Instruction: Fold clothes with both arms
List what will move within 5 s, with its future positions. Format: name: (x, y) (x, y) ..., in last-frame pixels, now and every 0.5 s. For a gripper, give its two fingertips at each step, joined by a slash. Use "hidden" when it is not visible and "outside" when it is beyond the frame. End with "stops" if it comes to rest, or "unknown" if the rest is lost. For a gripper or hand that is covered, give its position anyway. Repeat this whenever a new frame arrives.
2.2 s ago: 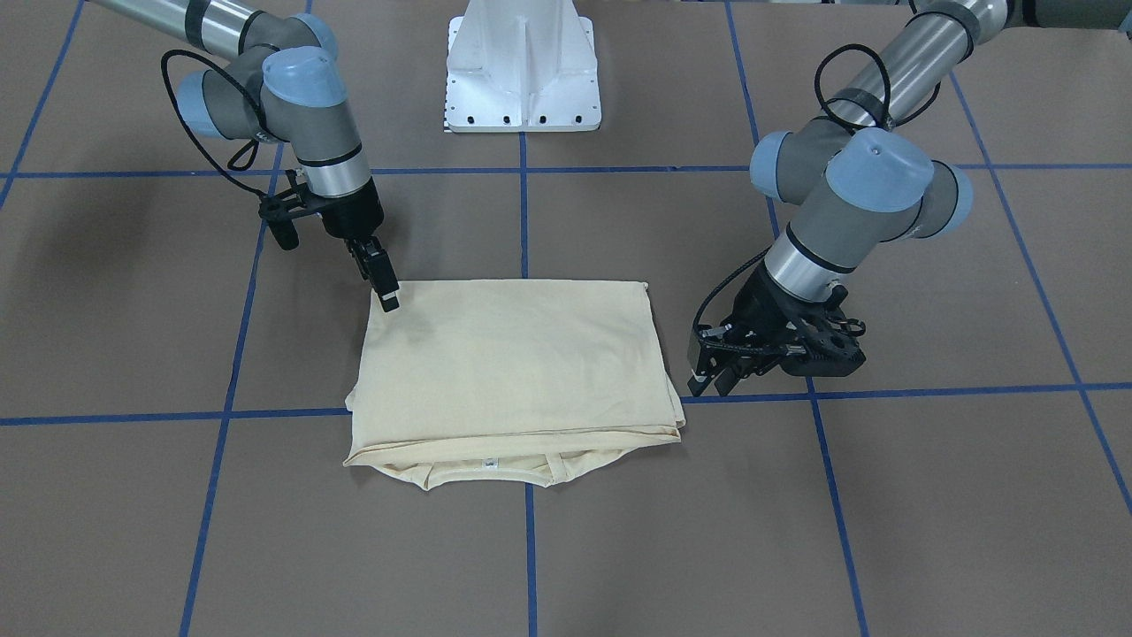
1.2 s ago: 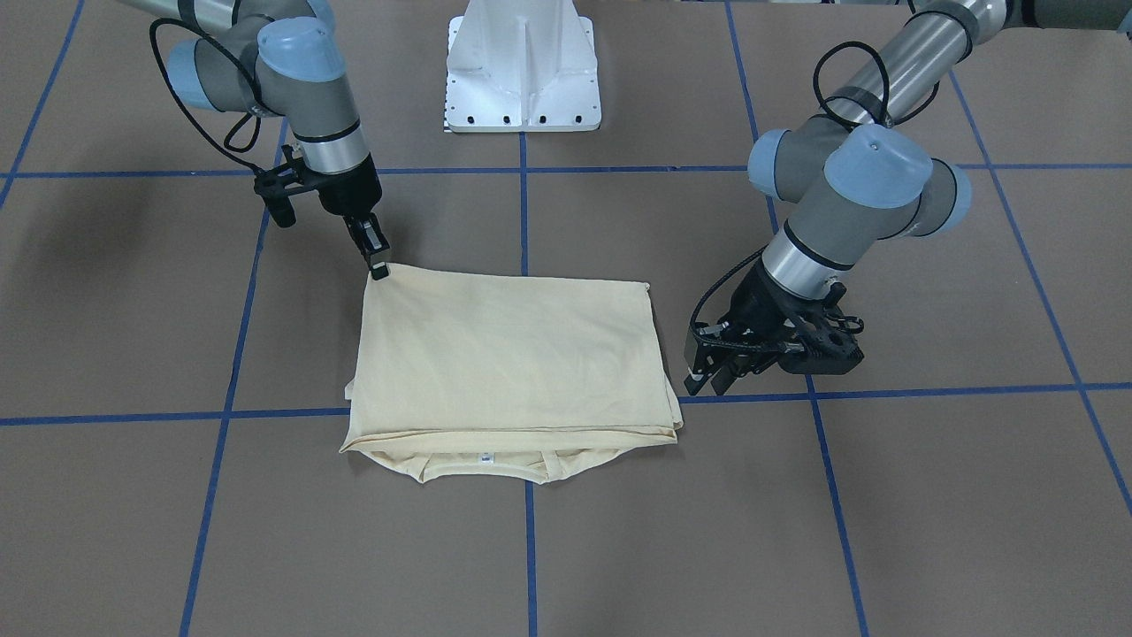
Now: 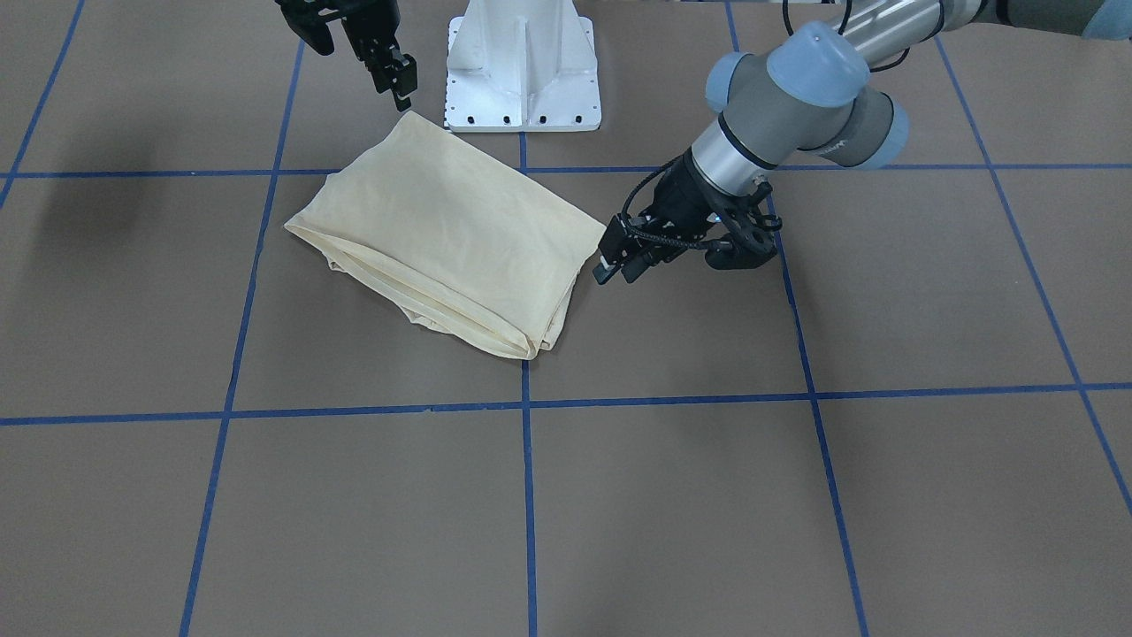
cream T-shirt: (455, 235) (455, 235) (455, 235) (455, 235) (455, 235) (458, 238) (477, 256) (526, 303) (559, 334) stops
robot's left gripper: (624, 280)/(598, 281) (614, 226)/(586, 233) (608, 214)/(581, 224) (608, 222)/(582, 230) (606, 227)/(582, 235) (596, 233)/(591, 235) (610, 301)/(609, 301) (677, 411)/(675, 412) (701, 425)/(667, 436) (698, 413)/(661, 424) (698, 412)/(661, 424)
robot's right gripper: (405, 112)/(386, 95) (397, 213)/(365, 181) (390, 322)/(356, 289) (389, 332)/(355, 299) (387, 337)/(353, 303) (388, 337)/(354, 303) (389, 335)/(355, 301) (403, 325)/(368, 292) (457, 277)/(424, 249) (489, 231)/(460, 207) (494, 223)/(466, 198)

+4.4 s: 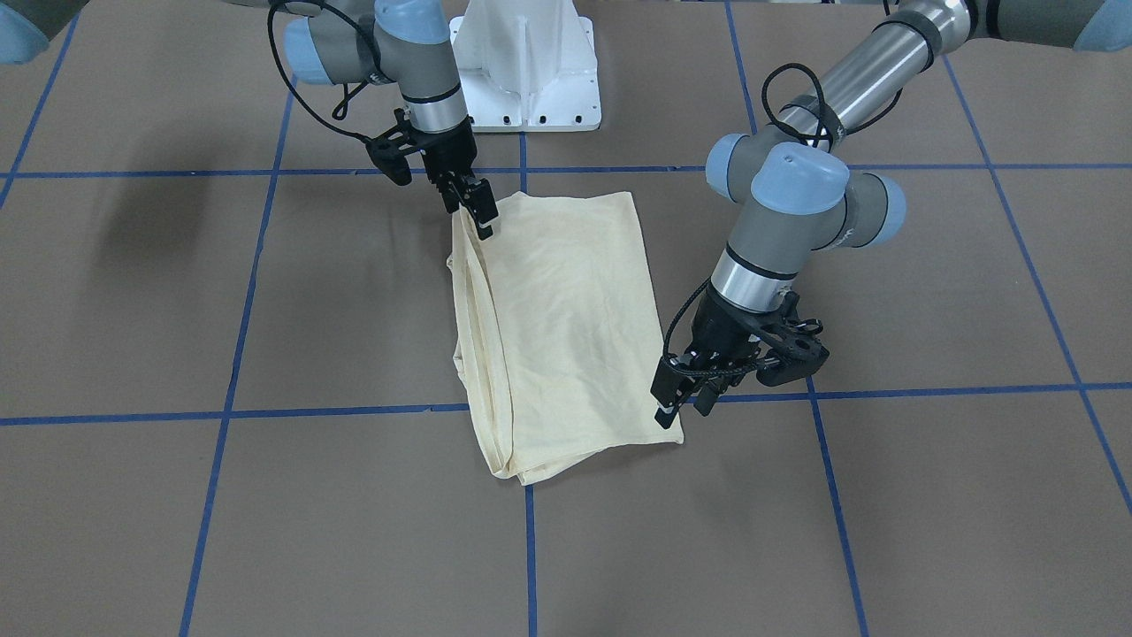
robot's left gripper: (699, 415)/(663, 426) (698, 412)/(661, 424) (699, 412)/(662, 424) (699, 410)/(662, 421) (697, 407)/(659, 418) (697, 357)/(661, 364) (665, 233)/(626, 237) (643, 189)/(611, 194) (629, 177)/(600, 185) (630, 181)/(599, 191) (625, 189)/(599, 199)
robot's right gripper: (485, 239)/(456, 214) (493, 223)/(464, 198) (495, 224)/(477, 206) (496, 236)/(481, 218) (495, 238)/(488, 229) (490, 223)/(489, 221) (484, 217)/(483, 214) stops

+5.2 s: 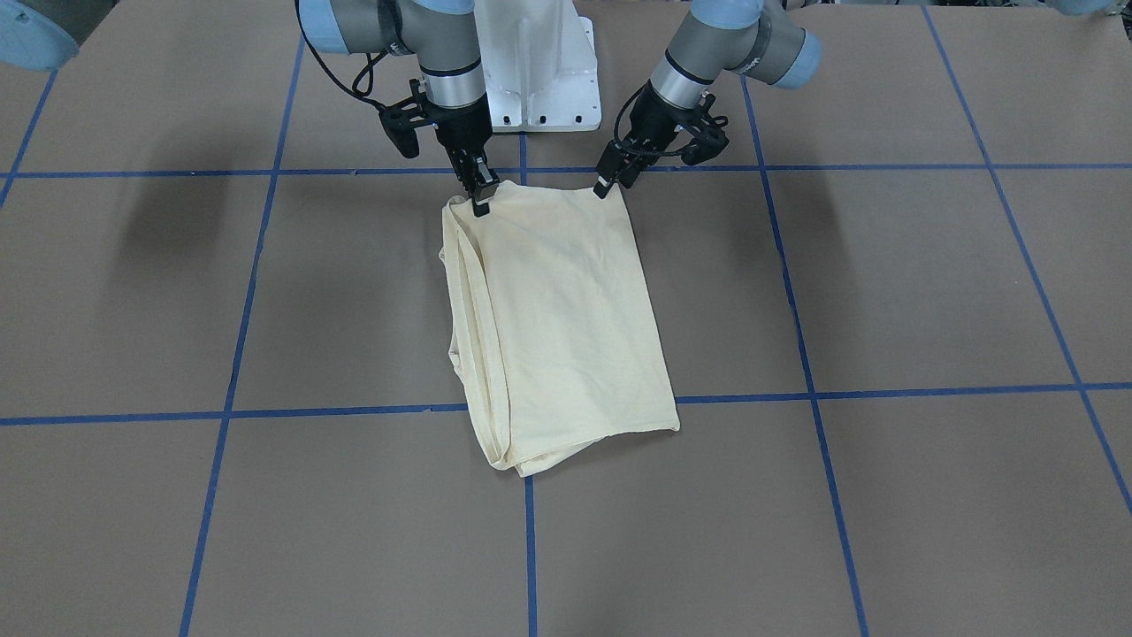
cream T-shirt: (552, 326) (552, 326) (552, 322) (551, 310) (548, 290) (540, 234) (555, 267) (569, 300) (582, 331) stops
robot's left gripper: (623, 188)/(597, 197) (615, 187)/(597, 194) (613, 187)/(599, 191) (606, 187)/(606, 187) (610, 131)/(609, 132) (611, 107)/(611, 107) (633, 245)/(632, 245) (680, 316)/(680, 316) (725, 342)/(700, 352) (760, 337)/(714, 345) (881, 331)/(823, 318)
robot's right gripper: (482, 216)/(480, 214) (482, 216)/(480, 214) (482, 216)/(481, 214) (482, 216)/(481, 214) (466, 183)/(464, 181) (455, 175)/(454, 173) (501, 289)/(498, 287) (529, 345)/(526, 343) (548, 438)/(514, 409) (455, 463)/(401, 420) (259, 479)/(195, 452)

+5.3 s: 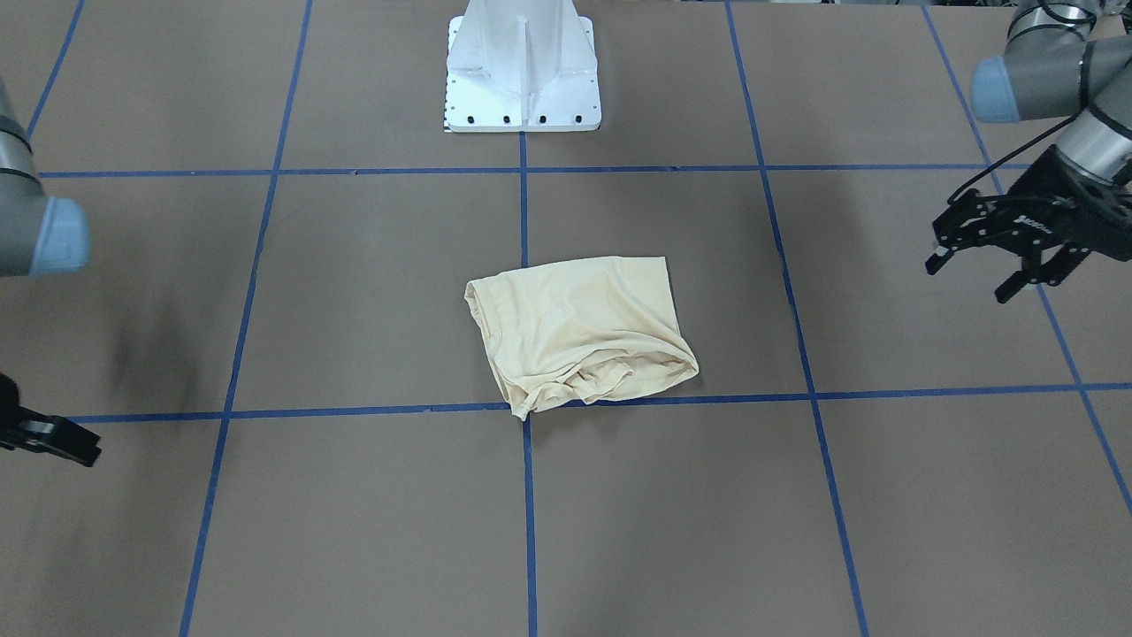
robot's left gripper: (989, 301)/(925, 275) (1117, 241)/(1048, 209) outside/(1103, 207) outside outside outside outside outside stops
robot's right gripper: (100, 460)/(29, 444) outside outside outside outside outside outside outside outside outside outside

